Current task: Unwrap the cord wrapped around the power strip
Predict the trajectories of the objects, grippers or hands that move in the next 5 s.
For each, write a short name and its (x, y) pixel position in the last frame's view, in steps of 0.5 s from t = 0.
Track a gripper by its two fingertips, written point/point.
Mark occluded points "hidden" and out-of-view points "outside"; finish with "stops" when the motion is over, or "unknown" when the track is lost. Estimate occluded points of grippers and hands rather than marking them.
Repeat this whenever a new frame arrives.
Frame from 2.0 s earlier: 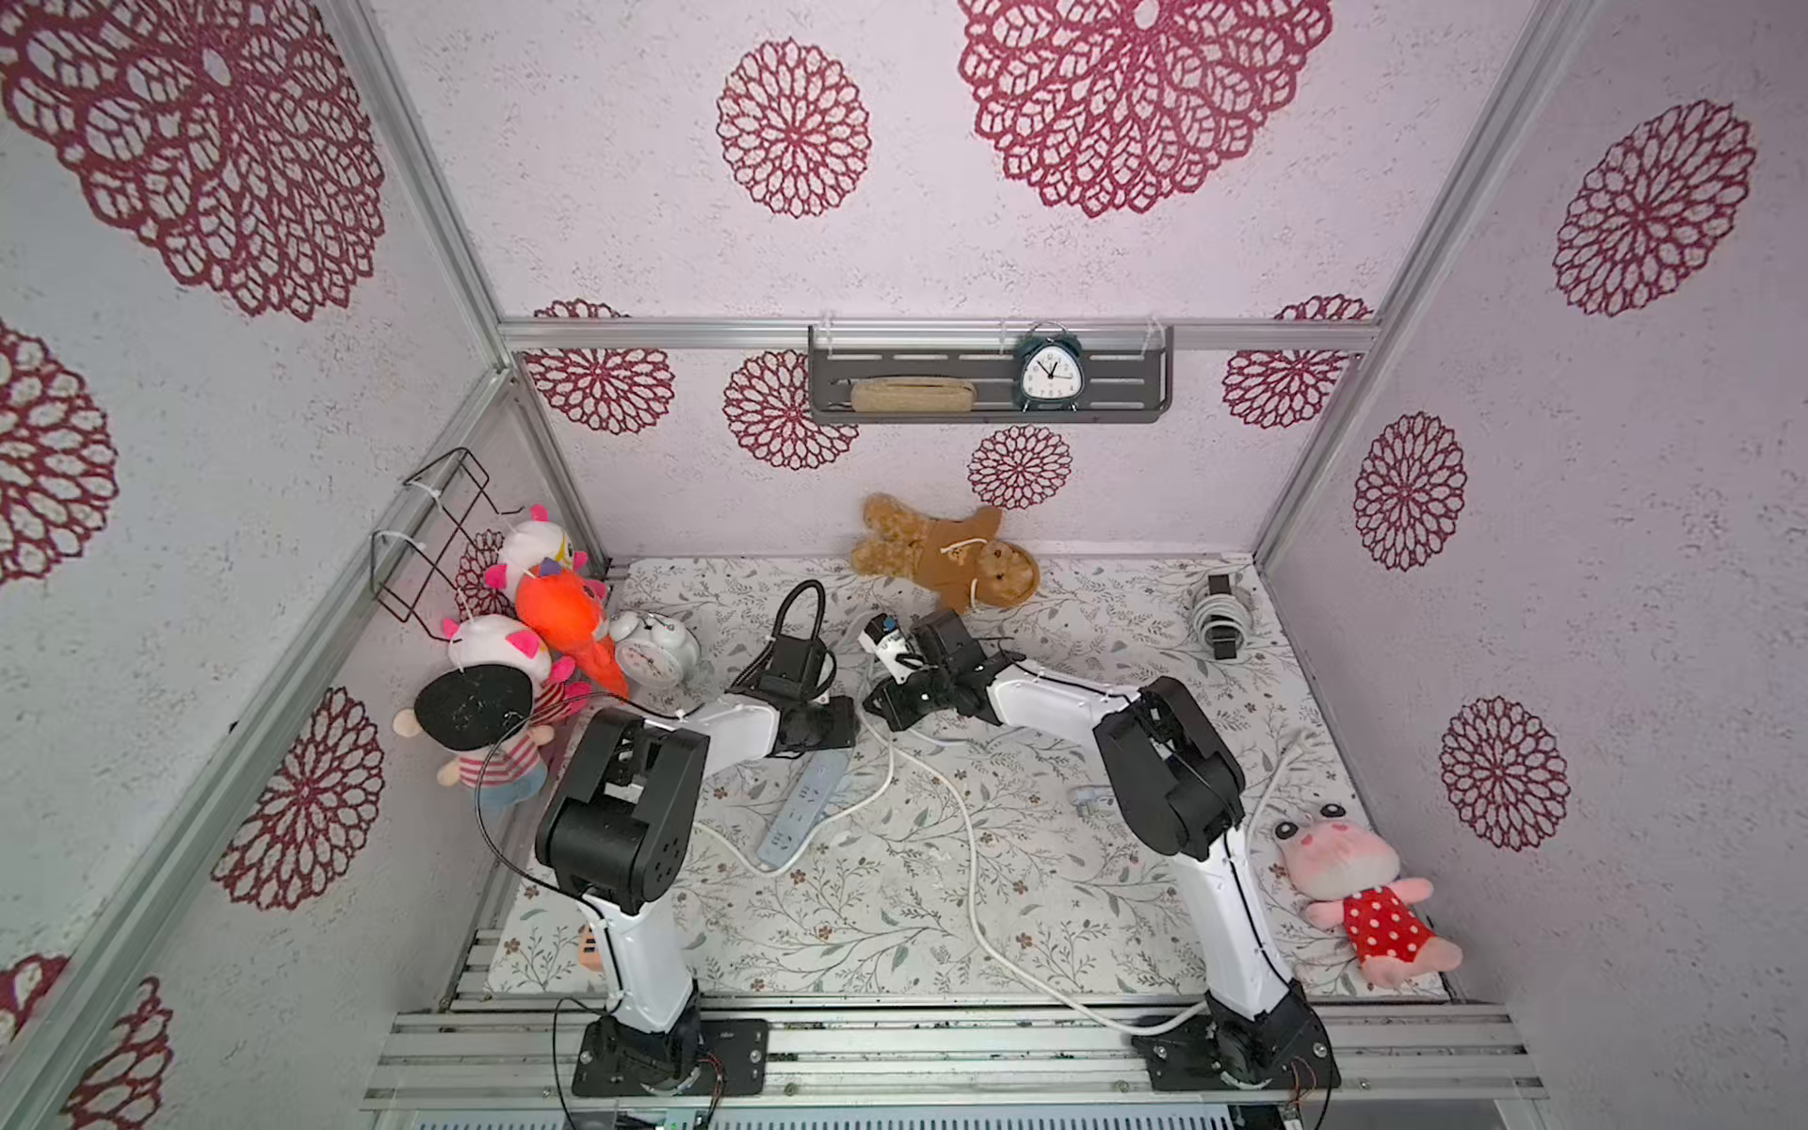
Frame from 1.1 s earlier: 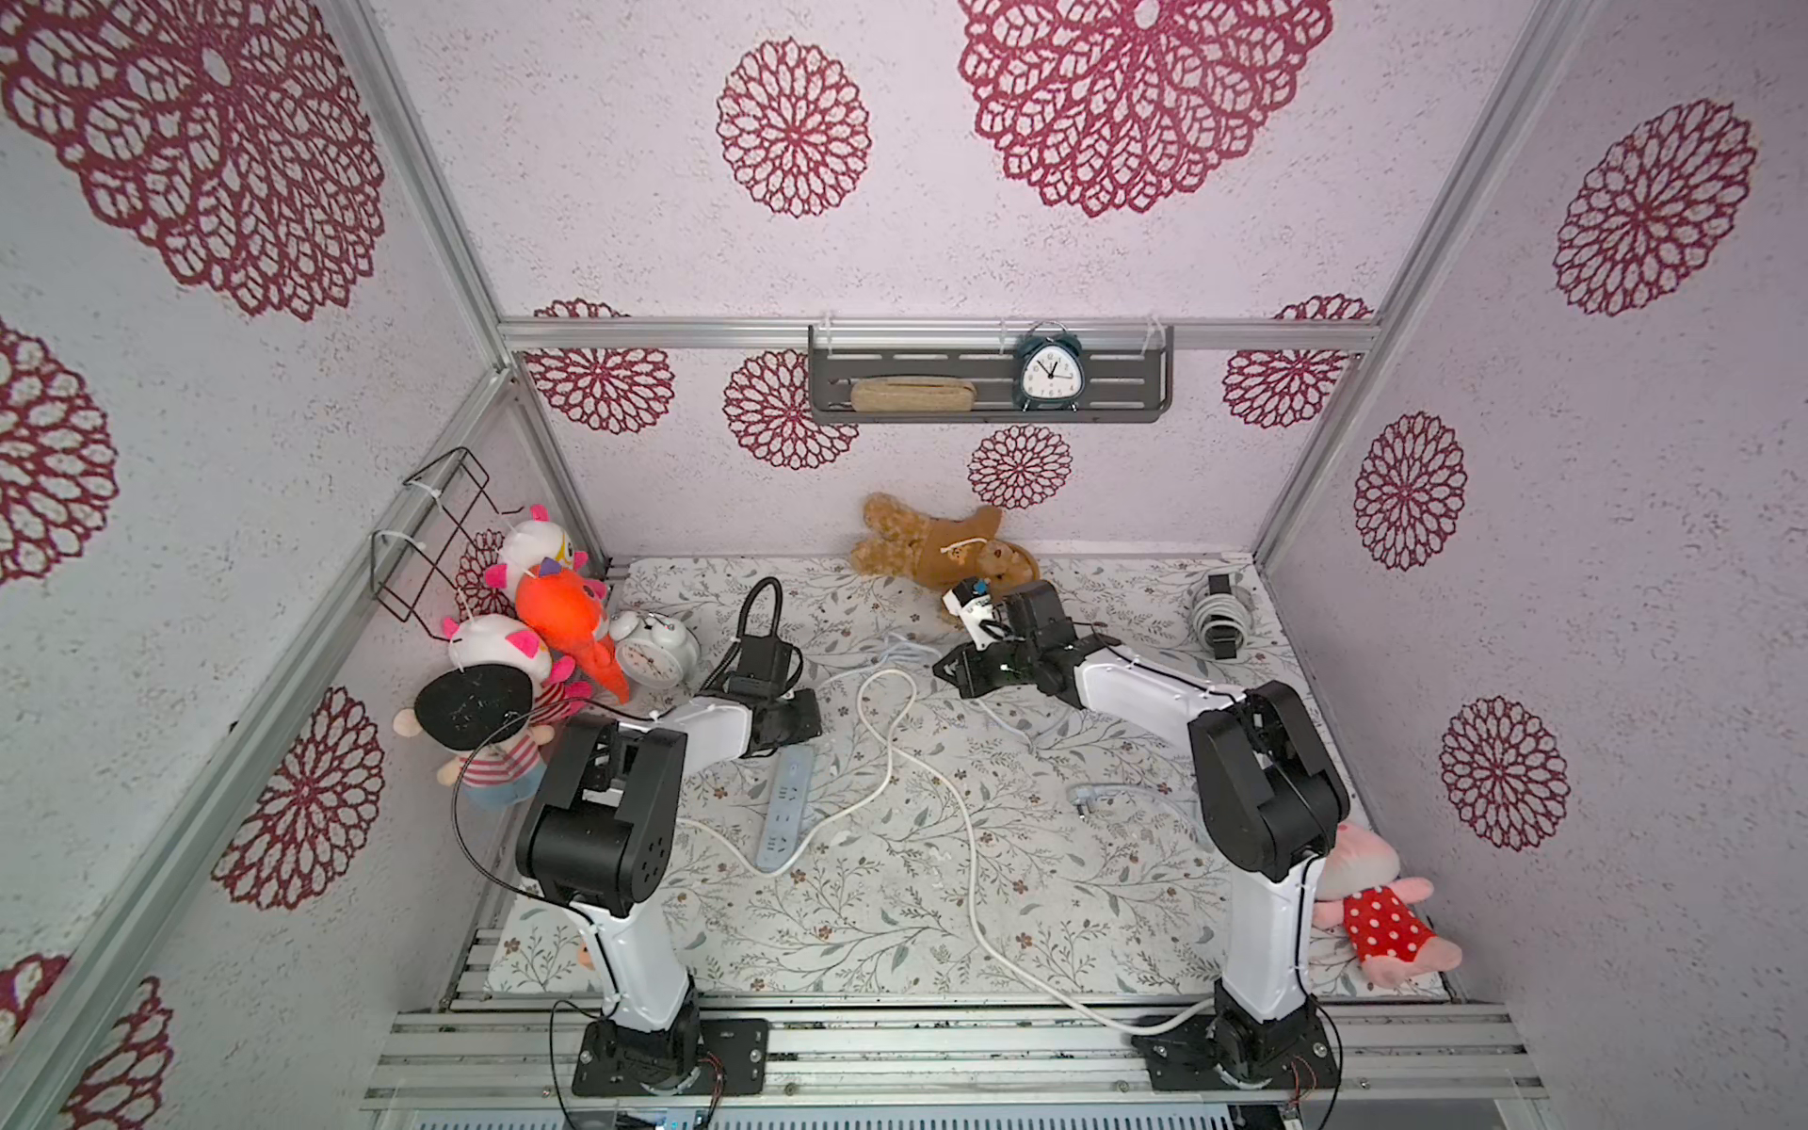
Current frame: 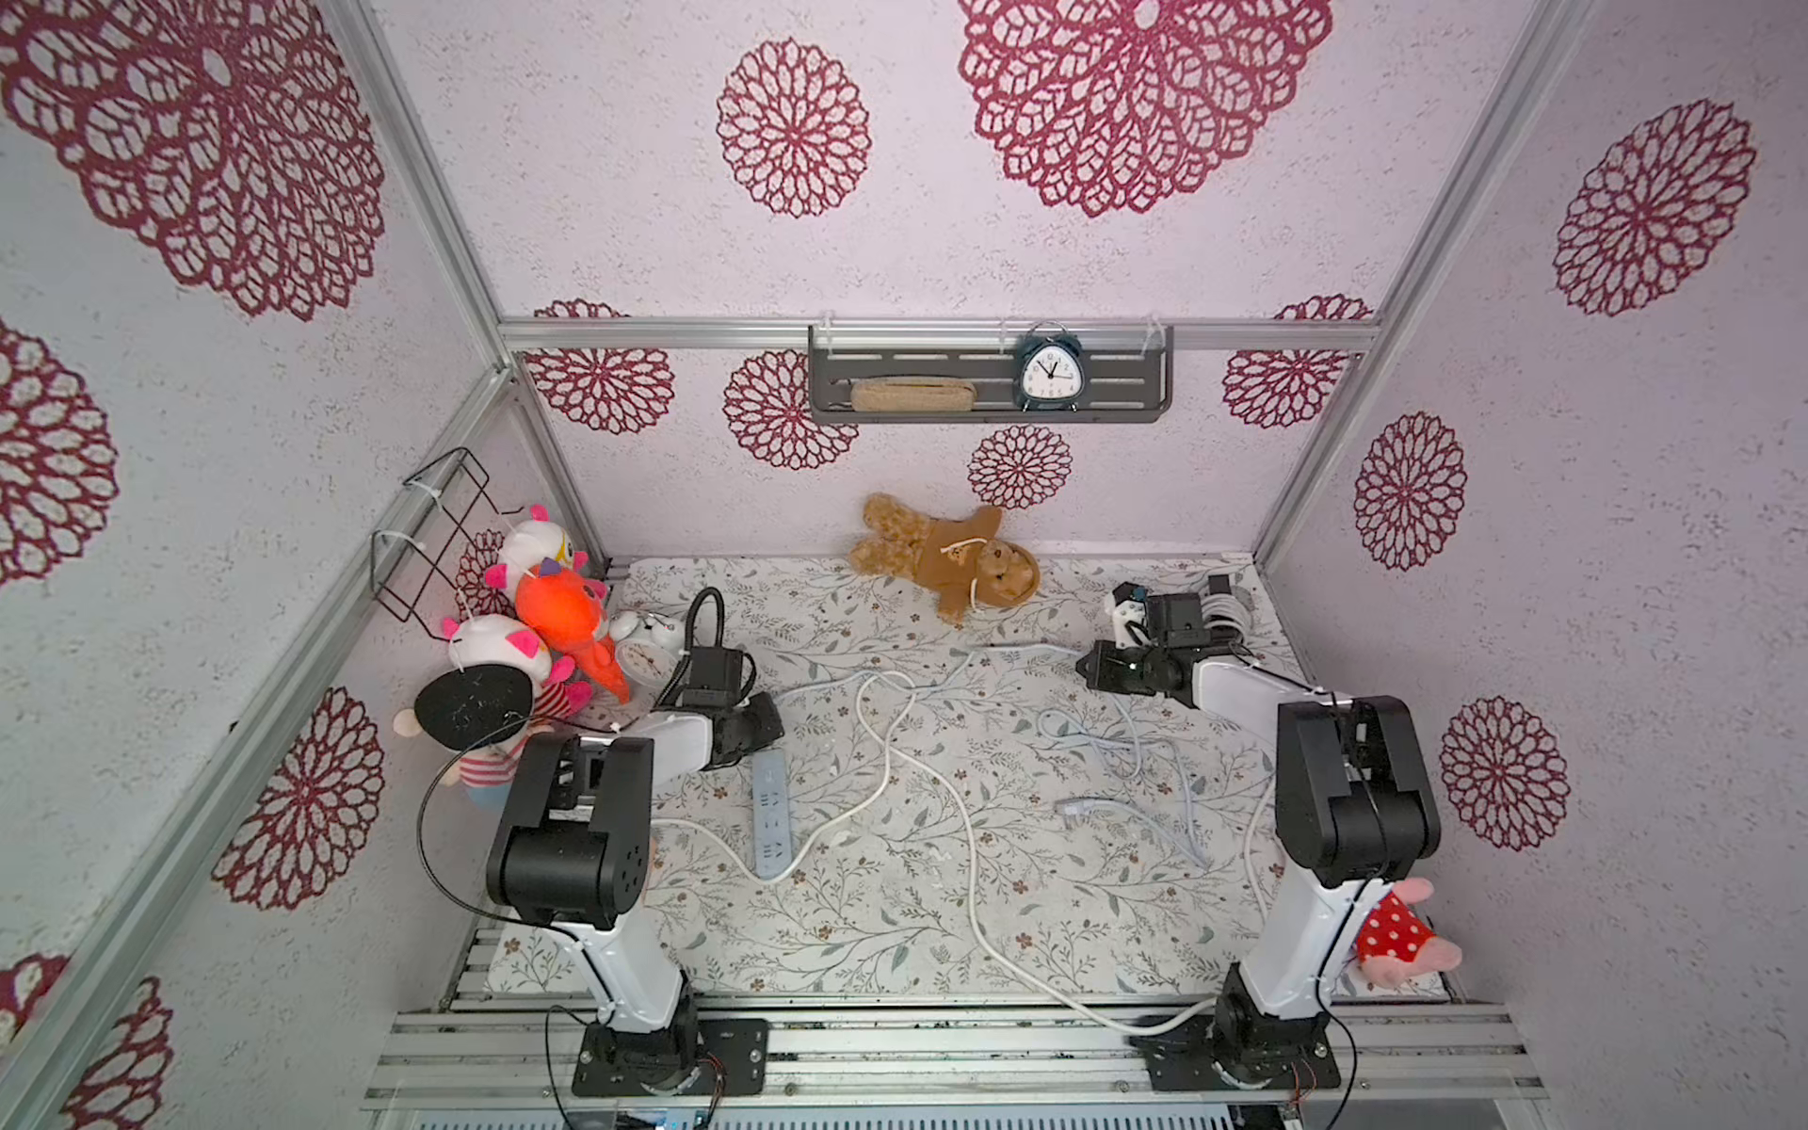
black power strip with white cord: (1220, 616) (1220, 616) (1220, 616) (1220, 616) (1220, 616) (1220, 616) (1218, 616) (1215, 621) (1090, 658) (1033, 713) (1028, 720)
robot's left gripper: (764, 729)/(767, 727) (740, 742)/(743, 740) (738, 737)/(743, 733) (719, 739)/(756, 718) (729, 688)/(789, 671) (770, 693)/(833, 684) (772, 688)/(836, 677) (787, 683)/(850, 674) (789, 682)/(849, 669) (790, 688)/(848, 674) (869, 698)/(928, 677)
robot's right gripper: (1081, 666)/(1086, 667) (1102, 711)/(1107, 711) (1104, 703)/(1122, 705) (1120, 691)/(1153, 694) (1192, 614)/(1254, 624) (1218, 605)/(1276, 615) (1195, 628)/(1238, 639) (1196, 644)/(1229, 653) (1070, 664)/(1103, 663) (1012, 736)/(1060, 734) (1061, 670)/(1115, 678)

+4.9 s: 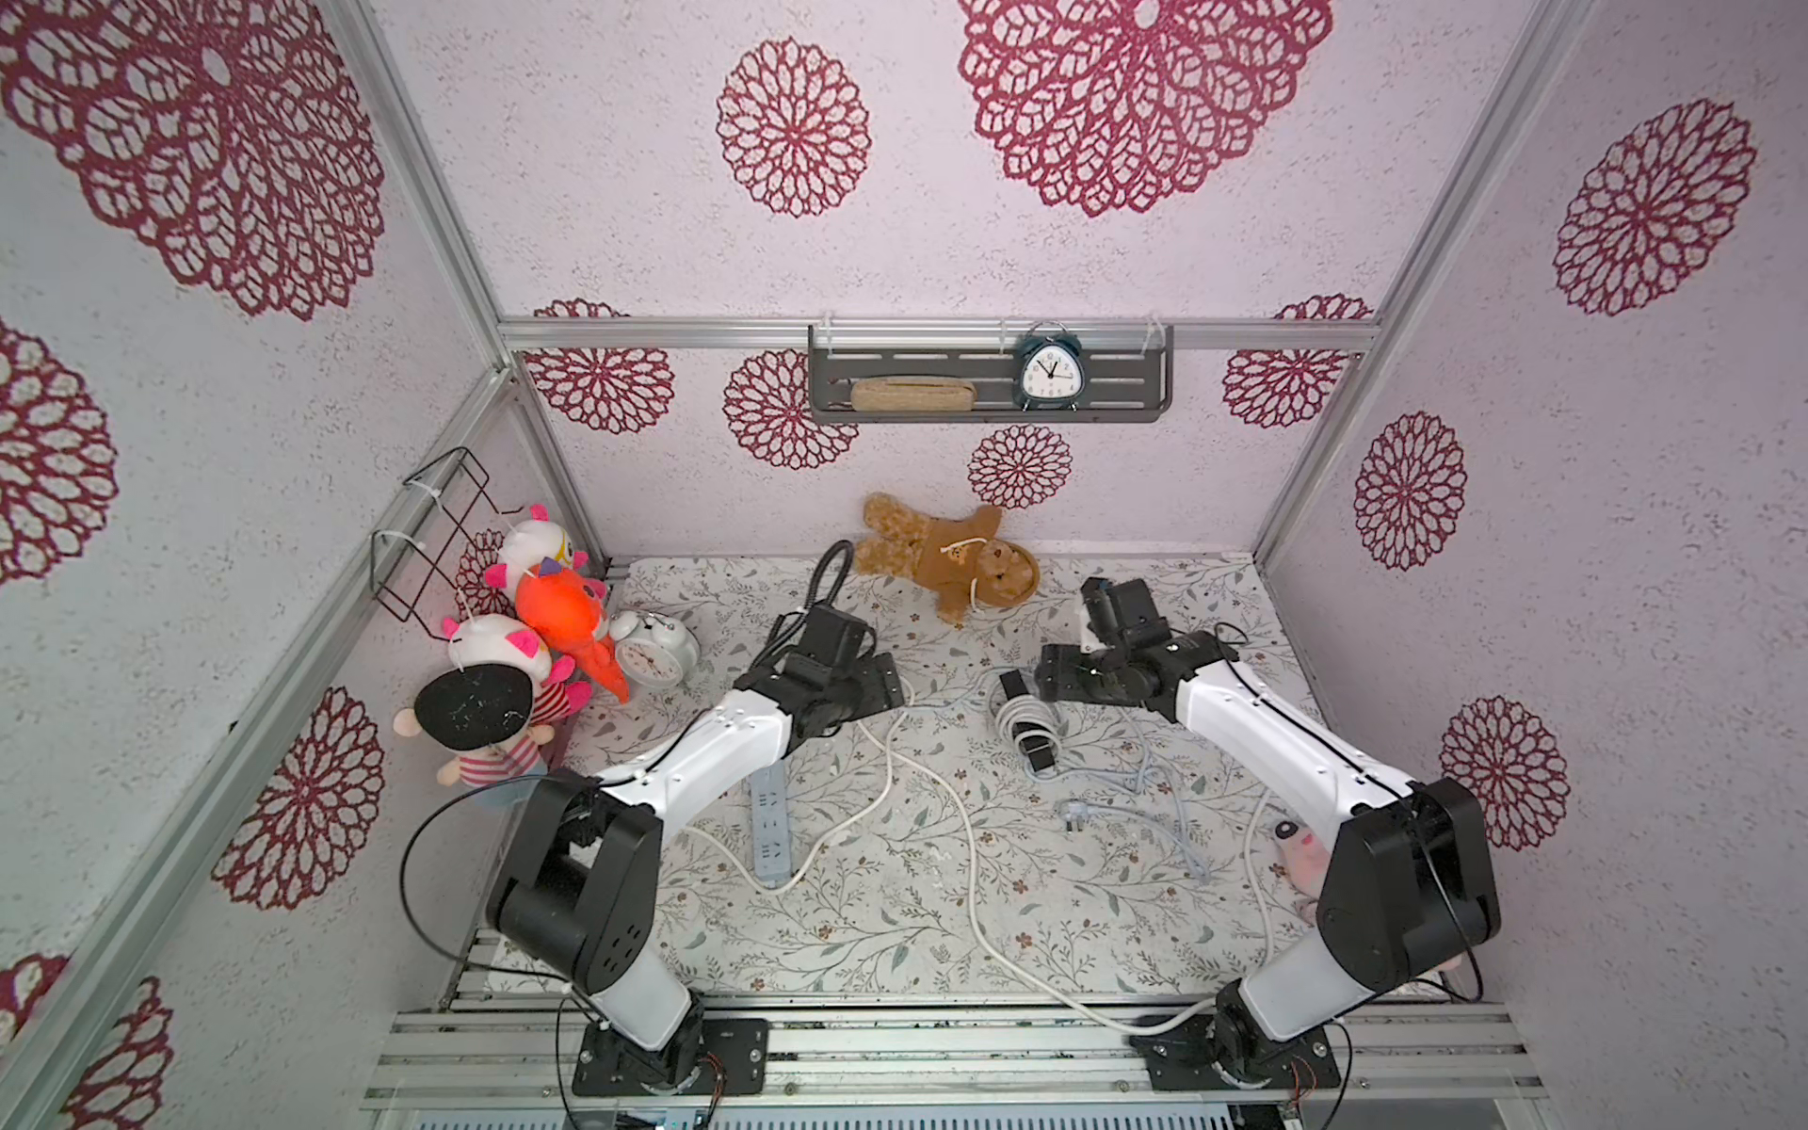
black power strip with white cord: (1028, 720) (1028, 721) (1024, 725) (1015, 727) (942, 696) (926, 709) (925, 707) (924, 706) (929, 707) stops
robot's left gripper: (843, 701)/(900, 682) (977, 711)/(1039, 683) (999, 733)/(1046, 714) (1000, 730)/(1034, 717) (920, 687)/(953, 684) (909, 704)/(936, 704) (908, 697)/(935, 698) (907, 697)/(933, 699) (910, 701)/(937, 703) (919, 706)/(943, 696) (918, 690)/(949, 697)
robot's right gripper: (1038, 677)/(1092, 681) (1142, 696)/(1199, 713) (1139, 712)/(1195, 727) (1134, 703)/(1190, 714) (1069, 680)/(1103, 673) (973, 681)/(1004, 663) (956, 693)/(986, 672) (950, 694)/(978, 675) (953, 692)/(969, 681) (967, 696)/(983, 684) (980, 690)/(996, 680)

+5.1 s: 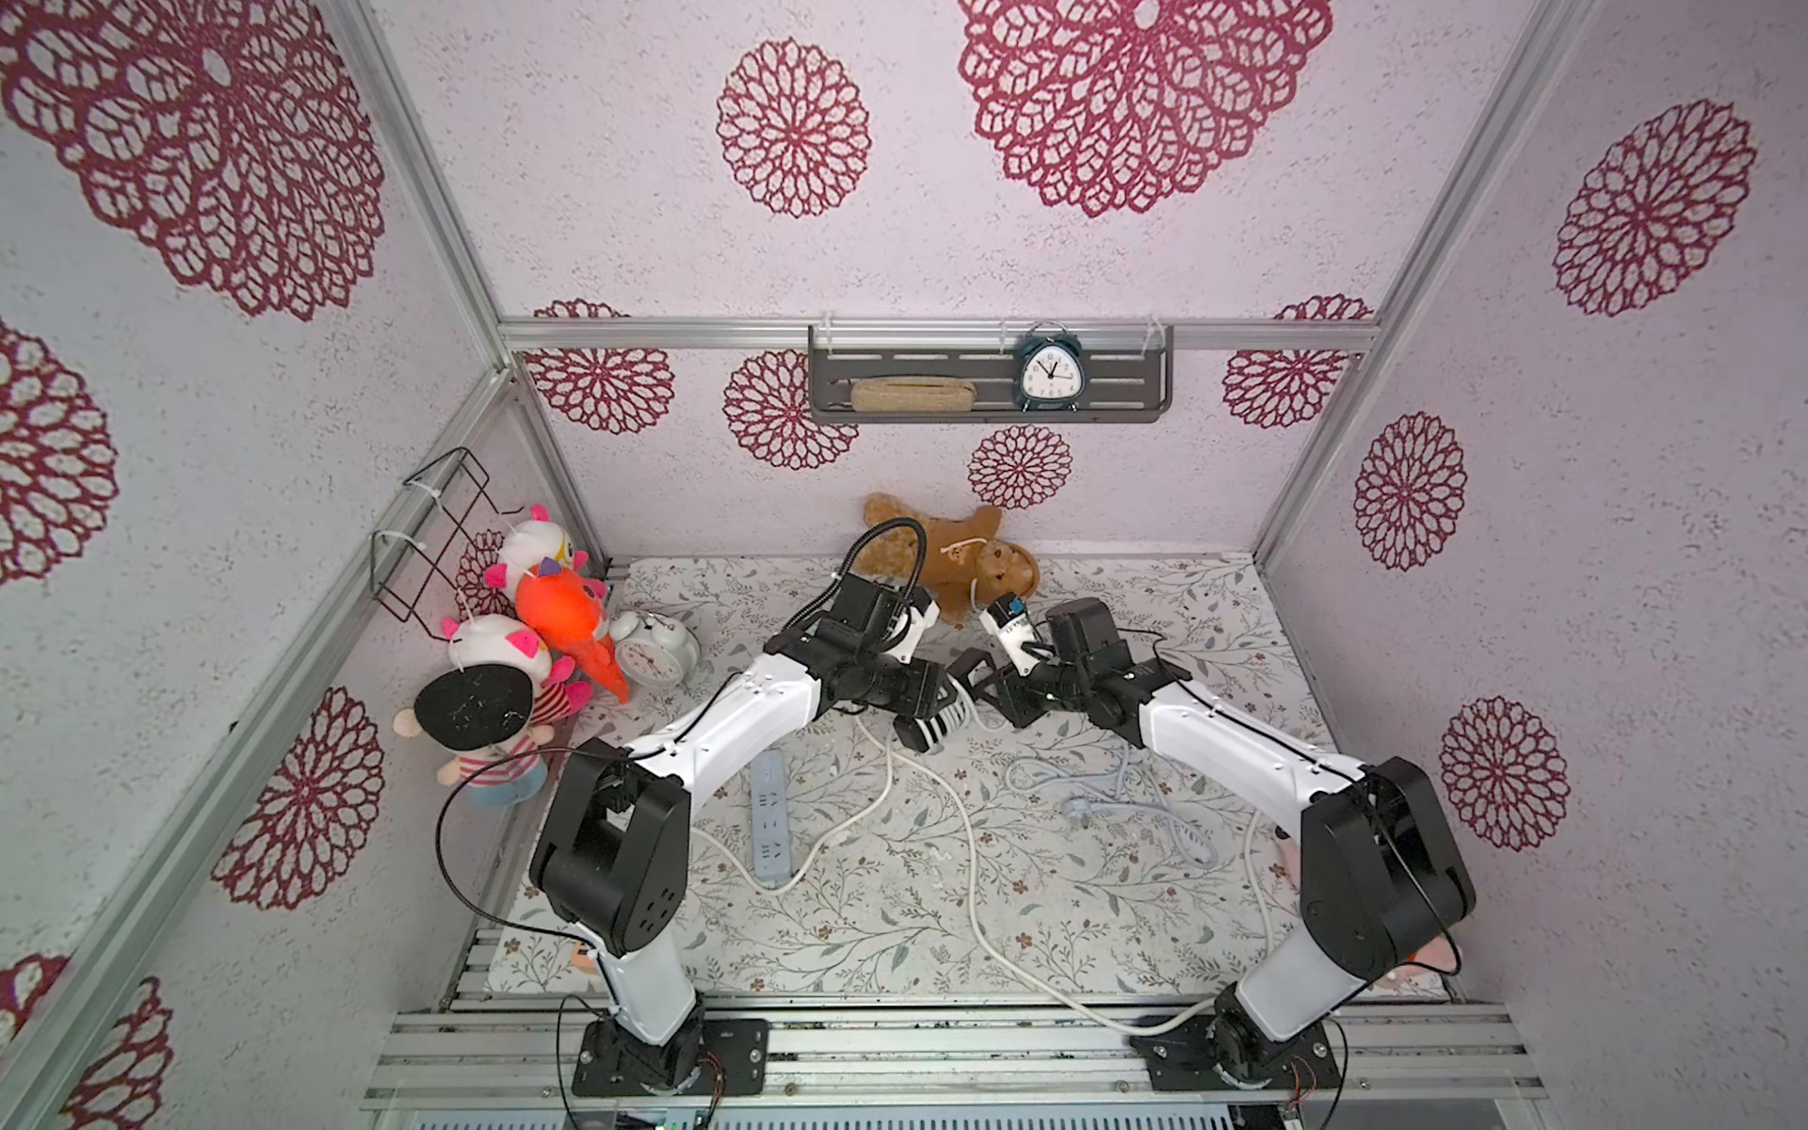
black power strip with white cord: (941, 701) (889, 705) (897, 693) (925, 666) (958, 642) (969, 652) (962, 663) (955, 675) (953, 679) (940, 678) (921, 672)
robot's left gripper: (918, 689)/(949, 696) (855, 707)/(885, 699) (876, 687)/(904, 686) (895, 662)/(920, 654) (944, 644)/(972, 635) (943, 655)/(971, 646) (920, 660)/(961, 644) (907, 620)/(940, 602) (921, 640)/(947, 622) (927, 634)/(939, 624) (889, 633)/(898, 619)
robot's right gripper: (980, 688)/(996, 679) (1011, 667)/(1018, 662) (1005, 665)/(1030, 654) (996, 669)/(1025, 672) (983, 611)/(1014, 625) (956, 612)/(976, 621) (948, 628)/(970, 635) (936, 641)/(956, 639) (929, 651)/(949, 644) (923, 655)/(945, 645) (984, 631)/(1013, 617)

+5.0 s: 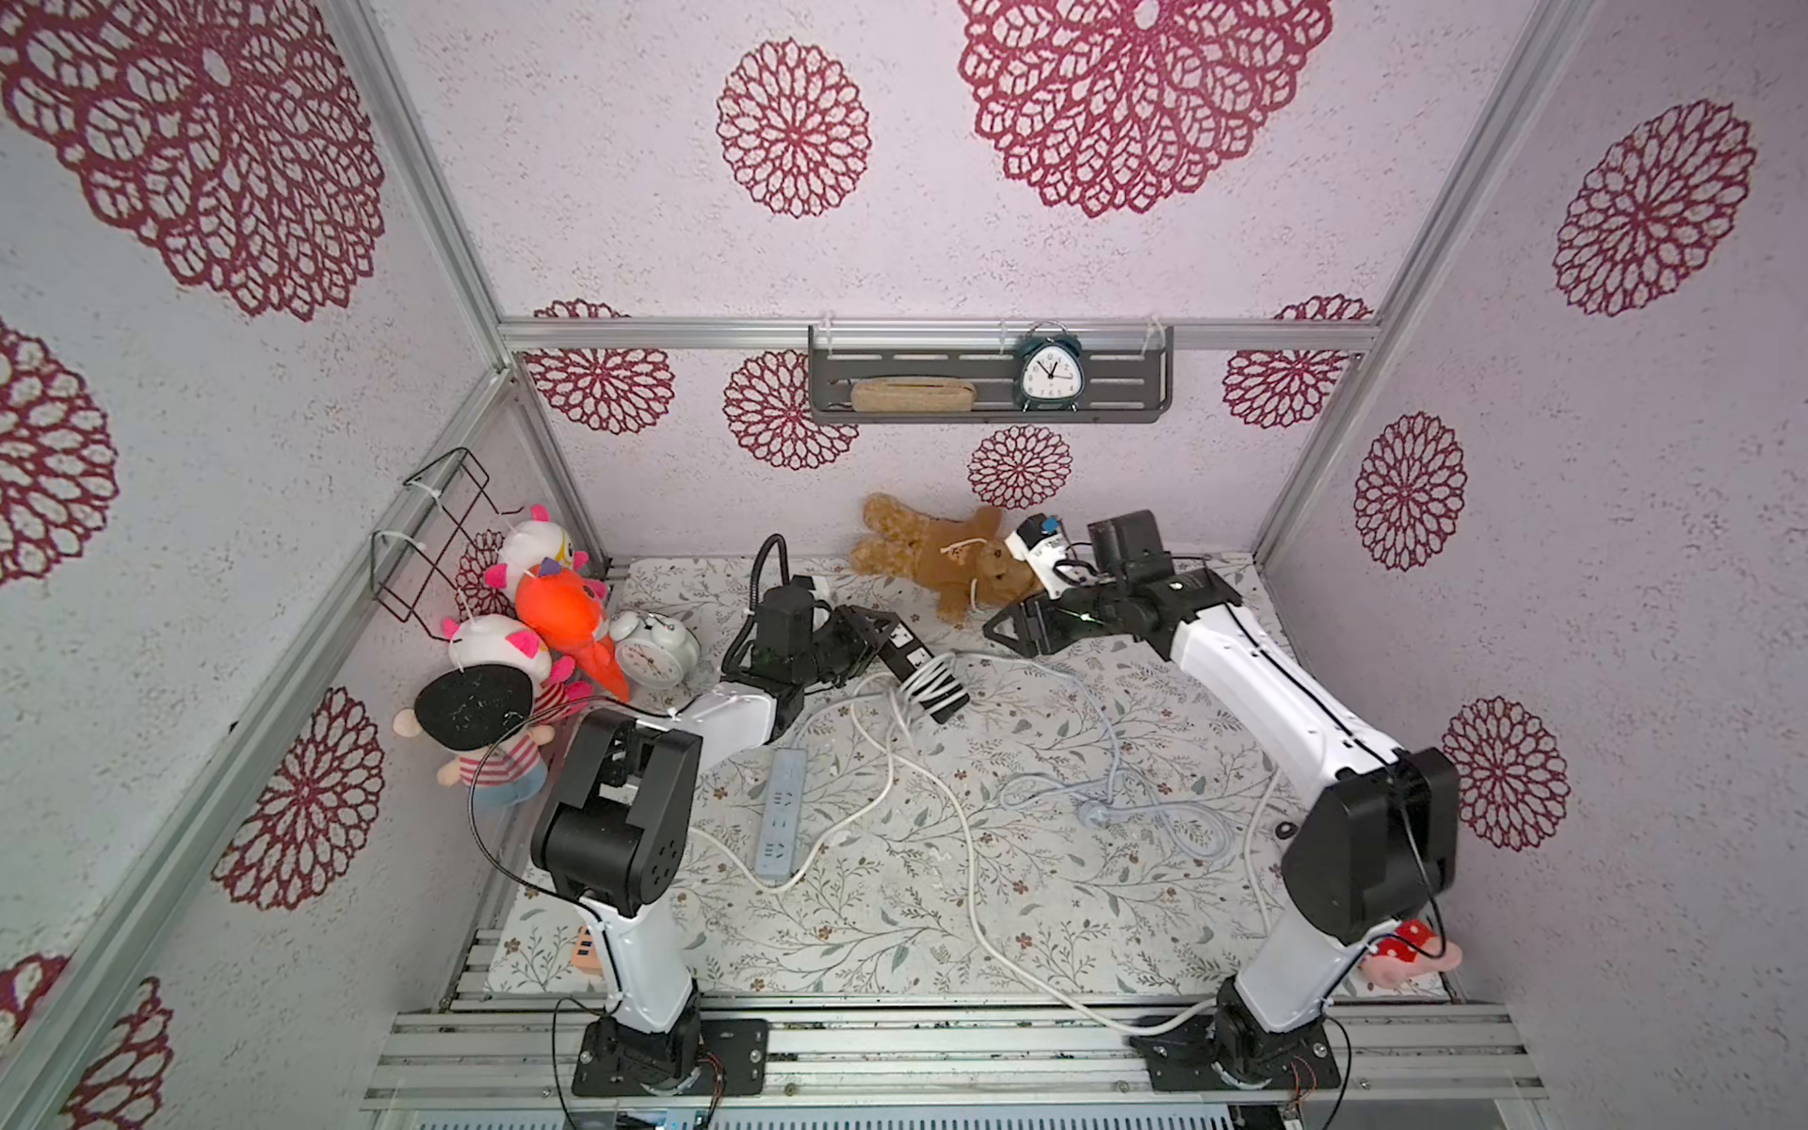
black power strip with white cord: (921, 672) (903, 641) (884, 610) (871, 599) (858, 588) (846, 564) (840, 525) (832, 534) (807, 597) (784, 601) (760, 602)
robot's left gripper: (889, 633)/(898, 619) (867, 618)/(871, 602) (844, 596)/(845, 579) (836, 601)/(835, 583) (820, 579)/(817, 561) (788, 561)/(788, 543) (791, 498)/(790, 481) (789, 526)/(784, 510) (767, 603)/(765, 587) (742, 592)/(740, 576) (710, 602)/(705, 586)
robot's right gripper: (984, 631)/(1013, 617) (985, 712)/(1011, 701) (935, 694)/(966, 693) (892, 694)/(912, 694) (921, 601)/(925, 601) (928, 500)/(931, 499) (979, 588)/(982, 585) (988, 636)/(992, 635) (1009, 561)/(1013, 560) (1102, 554)/(1107, 553) (1193, 478)/(1197, 478)

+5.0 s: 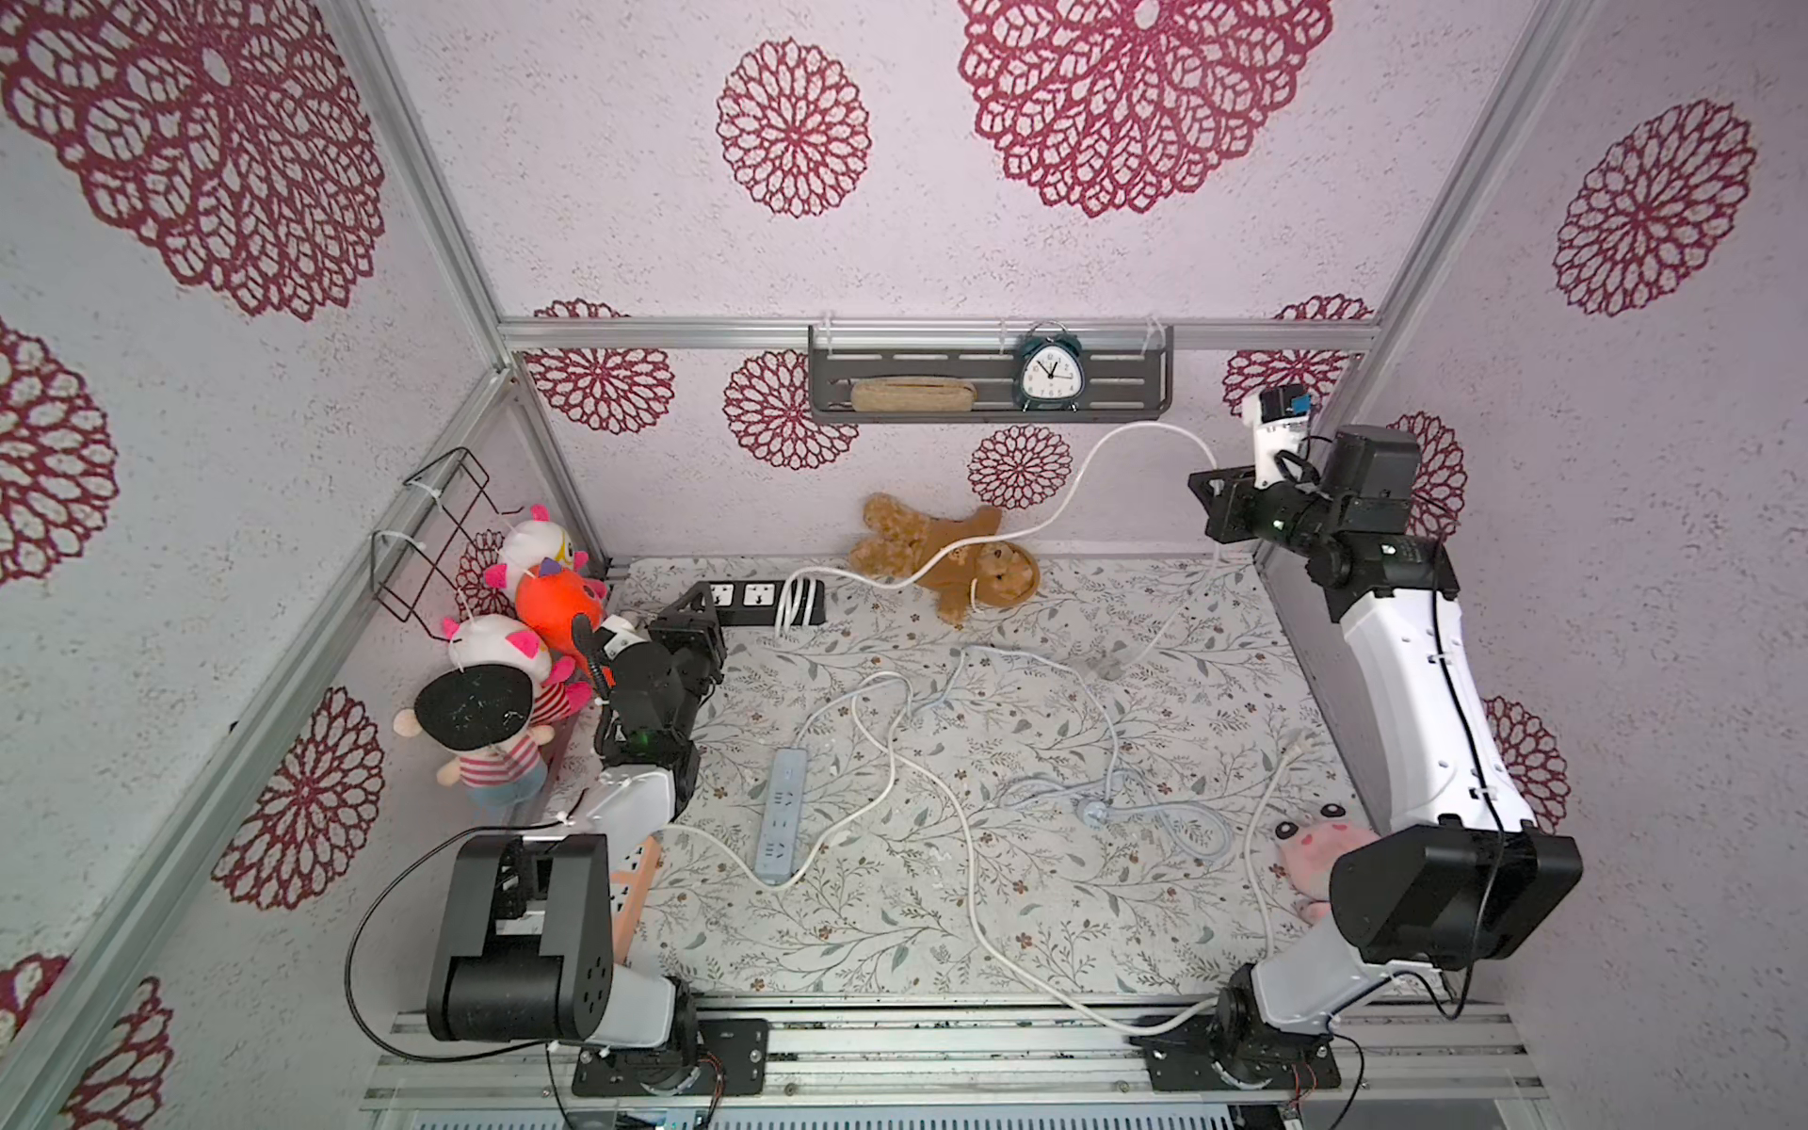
black power strip with white cord: (760, 602) (780, 607) (825, 621) (855, 615) (870, 617) (872, 625) (853, 620) (834, 584) (796, 607) (757, 630) (747, 638)
robot's left gripper: (710, 602)/(705, 586) (731, 605)/(726, 589) (783, 614)/(779, 597) (823, 596)/(821, 580) (829, 600)/(827, 583) (829, 615)/(827, 598) (807, 613)/(805, 595) (792, 579)/(789, 561) (746, 632)/(744, 614) (697, 649)/(692, 631) (668, 653)/(664, 634)
robot's right gripper: (1193, 478)/(1197, 478) (1252, 531)/(1257, 531) (1199, 631)/(1230, 631) (1026, 619)/(1061, 602) (940, 651)/(969, 634) (929, 615)/(935, 612) (966, 609)/(968, 607) (1004, 668)/(1006, 666) (1082, 598)/(1085, 597) (1178, 608)/(1181, 608) (1281, 587)/(1285, 588)

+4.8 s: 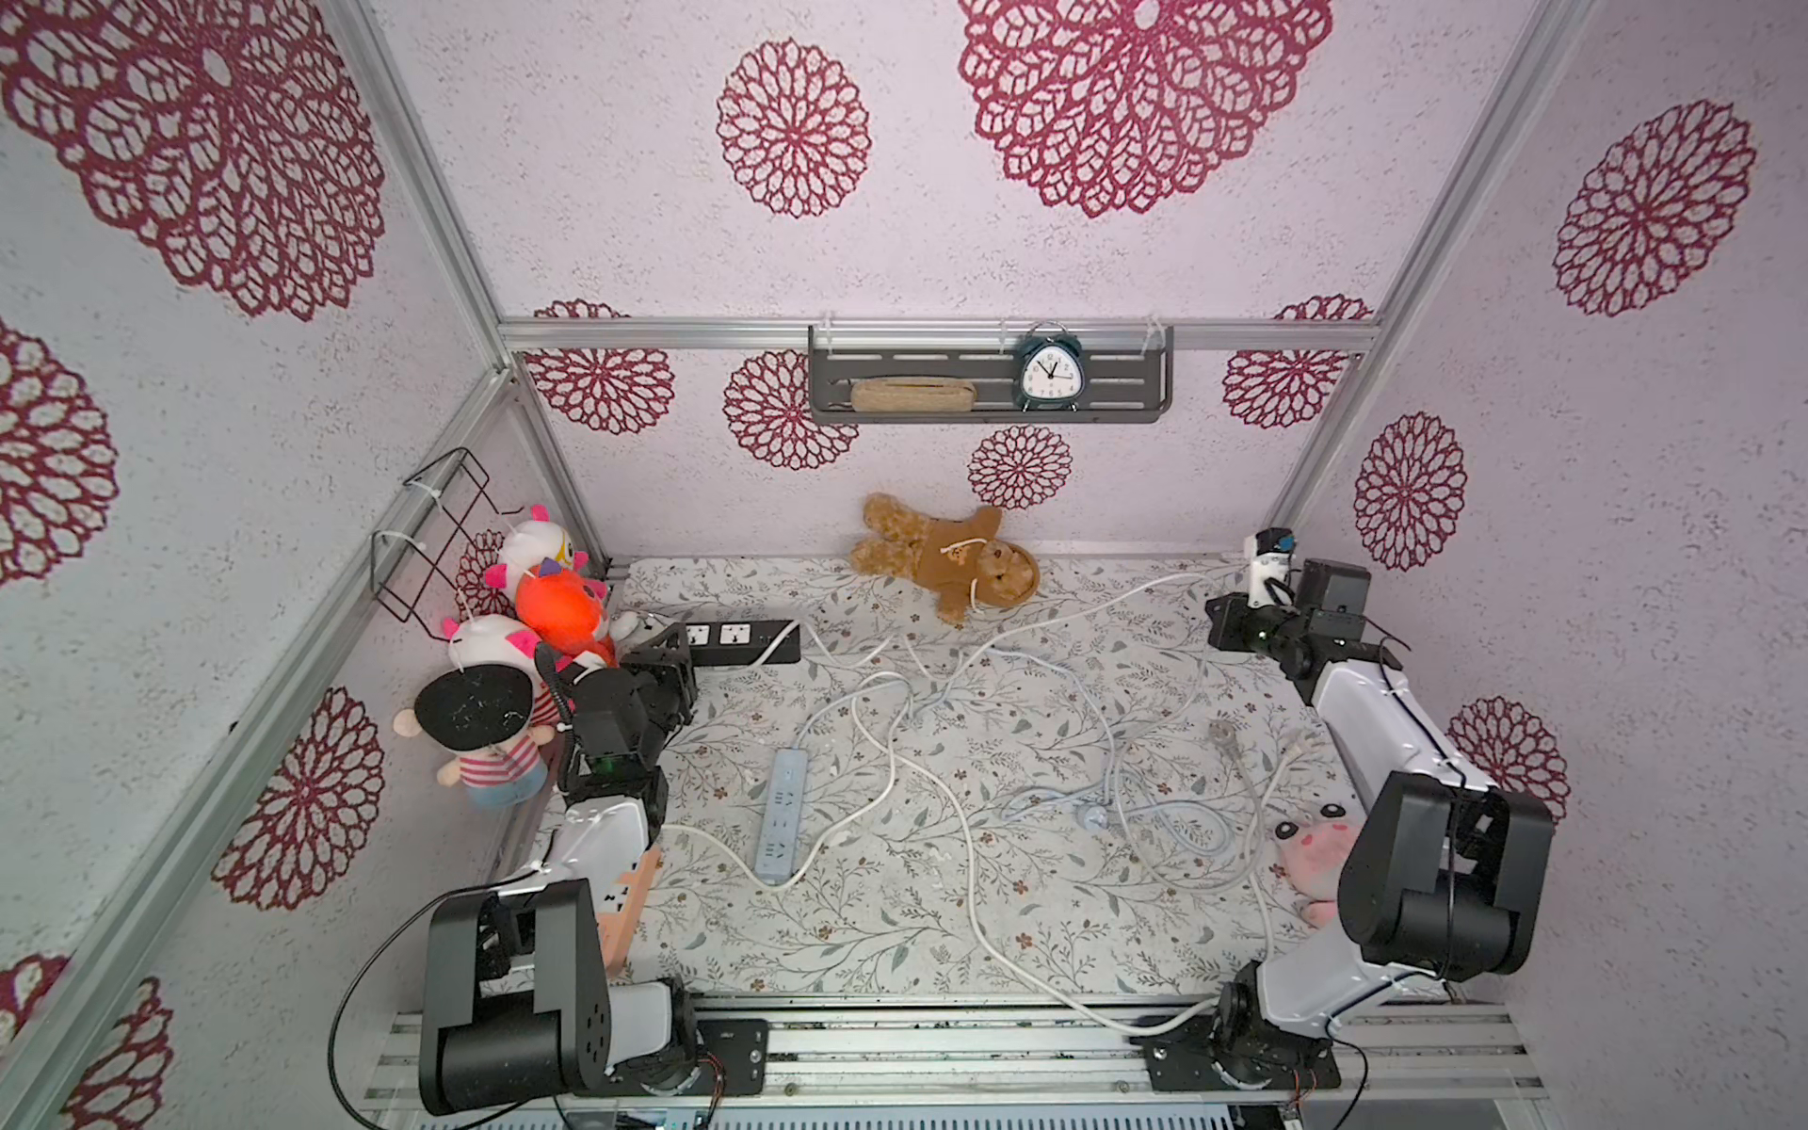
black power strip with white cord: (734, 644) (765, 630) (795, 616) (830, 606) (885, 611) (907, 617) (907, 626) (909, 631) (923, 620) (917, 609) (908, 619)
robot's left gripper: (684, 645)/(680, 627) (648, 657)/(643, 639) (674, 646)/(670, 628) (798, 578)/(799, 561) (886, 566)/(891, 553) (902, 581)/(907, 570) (899, 578)/(908, 567) (897, 579)/(907, 569) (857, 592)/(892, 562) (868, 634)/(899, 591) (885, 618)/(904, 575)
robot's right gripper: (1212, 606)/(1216, 606) (1314, 583)/(1318, 584) (1262, 602)/(1266, 602) (1166, 620)/(1201, 626) (1013, 626)/(1044, 621) (945, 644)/(976, 635) (906, 649)/(955, 627) (912, 667)/(936, 656) (930, 668)/(958, 652) (939, 648)/(961, 621) (929, 659)/(950, 631)

